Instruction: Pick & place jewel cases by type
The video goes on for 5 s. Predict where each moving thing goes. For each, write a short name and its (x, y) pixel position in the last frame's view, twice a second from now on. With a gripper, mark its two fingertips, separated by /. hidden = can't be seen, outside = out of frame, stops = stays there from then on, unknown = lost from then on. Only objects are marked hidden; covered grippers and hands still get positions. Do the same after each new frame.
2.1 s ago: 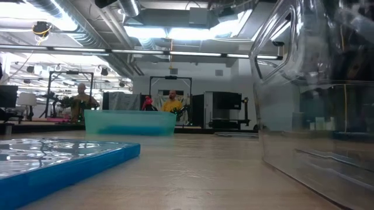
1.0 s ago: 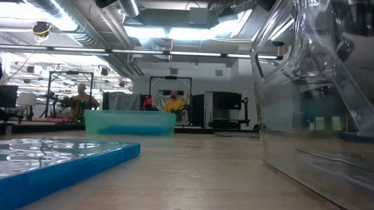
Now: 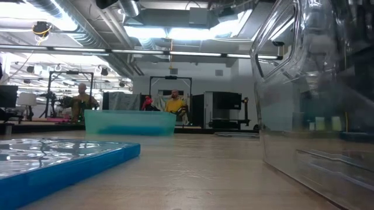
clear jewel case: (355, 93) (340, 129) (332, 151) stops
robot's left gripper: outside (137, 0)/outside (145, 7)/(147, 0) (164, 19)/(168, 14) (169, 26)/(173, 22) (171, 28)/(173, 25) stops
robot's right gripper: outside outside/(272, 3) (249, 40)/(249, 42) (252, 80)/(253, 81) (247, 101)/(247, 101) (243, 116)/(243, 116) (243, 124)/(243, 124) (240, 112)/(240, 112) (248, 82)/(248, 82) (260, 97)/(260, 97) (256, 115)/(256, 115)

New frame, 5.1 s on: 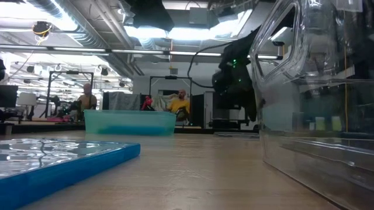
robot's left gripper: (171, 29)/(173, 26) (171, 28)/(173, 26) (171, 28)/(173, 26) (185, 42)/(187, 40) (215, 86)/(215, 86) (211, 108)/(211, 108) (227, 81)/(227, 81) (221, 77)/(221, 77) (203, 99)/(203, 99) (205, 100)/(205, 100) (214, 24)/(214, 24)
robot's right gripper: (255, 117)/(255, 117) (255, 121)/(255, 121) (260, 117)/(260, 117) (239, 59)/(239, 59) (266, 25)/(266, 25) (267, 28)/(267, 28) (260, 31)/(260, 31) (254, 37)/(254, 37) (254, 37)/(254, 37) (253, 41)/(254, 42) (265, 62)/(265, 63)

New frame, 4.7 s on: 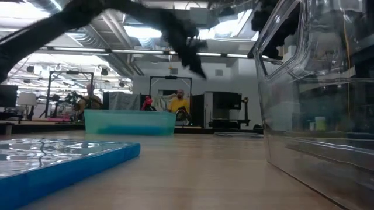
clear plastic bin: (324, 96) (324, 96) (324, 96) (324, 96) (306, 100) (286, 102) (273, 103) (260, 104) stops
clear jewel case: (334, 151) (334, 151) (334, 151) (334, 151) (321, 153) (304, 154) (291, 152) (277, 151) stops
robot's left gripper: (208, 76)/(208, 76) outside (209, 0)/(209, 0) (207, 2)/(207, 2) outside outside outside outside outside outside (188, 29)/(189, 29)
robot's right gripper: (250, 51)/(250, 52) (257, 77)/(257, 77) (239, 104)/(239, 104) (287, 126)/(287, 126) (270, 127)/(270, 127) (261, 125)/(261, 125) (250, 127)/(250, 127) (250, 131)/(250, 132) (264, 136)/(264, 136) (249, 109)/(249, 110) (271, 87)/(271, 87)

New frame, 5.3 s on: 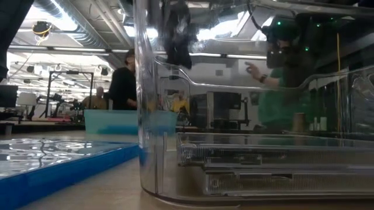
clear jewel case: (241, 135) (241, 135) (241, 135) (241, 135) (241, 135) (241, 135) (241, 135) (238, 130) (240, 125) (244, 118) (245, 118)
robot's left gripper: (191, 65)/(192, 63) (196, 94)/(203, 81) (200, 120)/(214, 109) (196, 128)/(211, 119) (194, 129)/(210, 121) (199, 143)/(216, 135) (212, 130)/(227, 120) (216, 120)/(230, 110) (220, 111)/(233, 101) (228, 101)/(241, 92) (229, 102)/(242, 93)
robot's right gripper: (286, 102)/(286, 102) (283, 119)/(283, 119) (278, 139)/(278, 139) (277, 141)/(277, 142) (266, 139)/(266, 140) (267, 140)/(267, 140) (271, 143)/(271, 143) (272, 143)/(272, 143) stops

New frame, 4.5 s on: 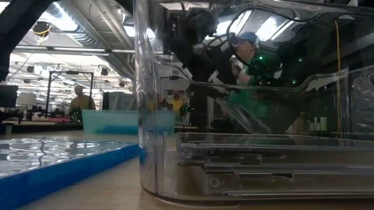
clear jewel case: (244, 118) (245, 118) (247, 118) (246, 124) (245, 134) (245, 134) (258, 122) (264, 116) (261, 128) (253, 134) (251, 135)
robot's left gripper: (228, 101)/(241, 92) (229, 102)/(242, 93) (234, 99)/(245, 92) (232, 116)/(244, 110) (233, 136)/(247, 127) (234, 143)/(249, 132) (244, 130)/(258, 120) (267, 97)/(279, 84) (250, 121)/(262, 112) (227, 136)/(240, 130) (223, 108)/(236, 101)
robot's right gripper: (273, 143)/(273, 143) (274, 144)/(274, 144) (277, 144)/(277, 144) (283, 143)/(282, 143) (298, 146)/(297, 146) (294, 142)/(294, 142) (295, 142)/(295, 142) (291, 144)/(291, 144) (302, 139)/(301, 139) (289, 133)/(289, 133) (288, 133)/(288, 133)

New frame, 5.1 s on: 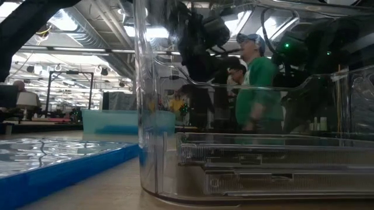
clear jewel case: (251, 135) (246, 135) (241, 135) (239, 135) (237, 135) (233, 124) (243, 116) (245, 113) (244, 111) (242, 112) (238, 116)
robot's left gripper: (214, 111)/(227, 105) (198, 127)/(214, 121) (193, 126)/(209, 121) (192, 136)/(208, 130) (200, 141)/(216, 131) (206, 121)/(220, 112) (213, 106)/(227, 94) (225, 113)/(239, 99) (233, 103)/(245, 88) (231, 93)/(243, 78) (221, 100)/(234, 86)
robot's right gripper: (284, 131)/(284, 131) (278, 135)/(277, 135) (262, 136)/(262, 136) (259, 140)/(259, 140) (258, 140)/(258, 140) stops

